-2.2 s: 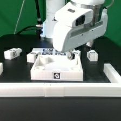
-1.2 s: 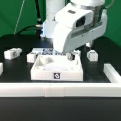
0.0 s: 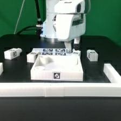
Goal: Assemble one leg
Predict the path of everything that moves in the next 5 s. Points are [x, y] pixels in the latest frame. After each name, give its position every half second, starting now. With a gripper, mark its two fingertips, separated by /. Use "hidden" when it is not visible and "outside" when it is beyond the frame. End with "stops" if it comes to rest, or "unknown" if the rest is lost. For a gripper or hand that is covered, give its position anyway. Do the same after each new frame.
white square tabletop: [57, 68] [57, 68] [57, 68] [57, 68] [56, 68] [55, 68] [53, 67] [60, 69] [67, 71] [82, 73] [85, 74]
gripper: [70, 52]/[75, 49] [73, 52]/[75, 49] [67, 55]/[68, 51] [58, 61]/[60, 56] [59, 63]/[61, 58] [60, 61]/[60, 60] [60, 61]/[60, 61] [68, 63]/[67, 63] [69, 64]/[69, 64] [78, 66]/[78, 66] [82, 67]/[82, 66]

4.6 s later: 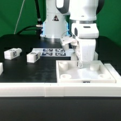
gripper: [79, 66]/[79, 66] [82, 67]/[82, 66] [82, 68]/[82, 66] [83, 70]/[80, 64] [84, 67]/[81, 61] [87, 55]/[85, 51] [84, 55]/[88, 51] [83, 52]/[97, 50] [88, 51]/[104, 50] [88, 50]/[104, 48] [87, 48]/[103, 47]

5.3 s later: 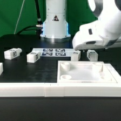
white table leg with tags: [92, 55] [92, 55] [92, 55] [92, 55] [93, 46] [95, 40] [96, 40] [96, 41] [99, 41] [103, 41] [105, 45]
gripper: [87, 51]/[102, 49] [86, 55]/[101, 54] [88, 55]/[97, 55] [89, 55]/[96, 55] [90, 44]/[97, 44] [91, 39]/[99, 39] [90, 41]/[97, 40] [92, 40]/[99, 39] [93, 38]/[101, 37] [96, 37]/[104, 36] [100, 43]/[109, 42]

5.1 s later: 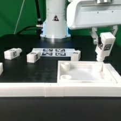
white table leg with tags: [105, 46] [106, 49] [107, 53] [108, 60] [109, 63] [108, 65] [107, 66] stops
gripper: [100, 43]/[109, 42] [101, 45]/[110, 44] [102, 50]/[111, 49] [102, 56]/[111, 55] [102, 58]/[111, 58] [103, 61]/[112, 61] [102, 62]/[111, 61] [96, 63]/[116, 61] [96, 61]/[116, 59] [98, 55]/[118, 53] [95, 58]/[116, 54]

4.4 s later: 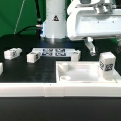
gripper: [97, 54]/[118, 52] [95, 58]/[116, 54] [97, 61]/[119, 56] [104, 60]/[114, 58] [104, 60]/[114, 58] [103, 57]/[114, 58] [103, 57]/[111, 60] [107, 56]/[111, 60] [107, 55]/[114, 61] [101, 56]/outside [97, 58]/outside

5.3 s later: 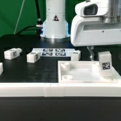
white table leg with tags: [105, 66] [107, 66] stops
gripper: [97, 59]/[119, 58] [103, 59]/[113, 59] [103, 58]/[114, 60] [105, 58]/[113, 61] [106, 57]/[110, 61] [104, 56]/[113, 63] [99, 57]/[120, 63] [99, 59]/outside [103, 60]/[117, 60] [103, 61]/[114, 61] [103, 60]/[112, 62]

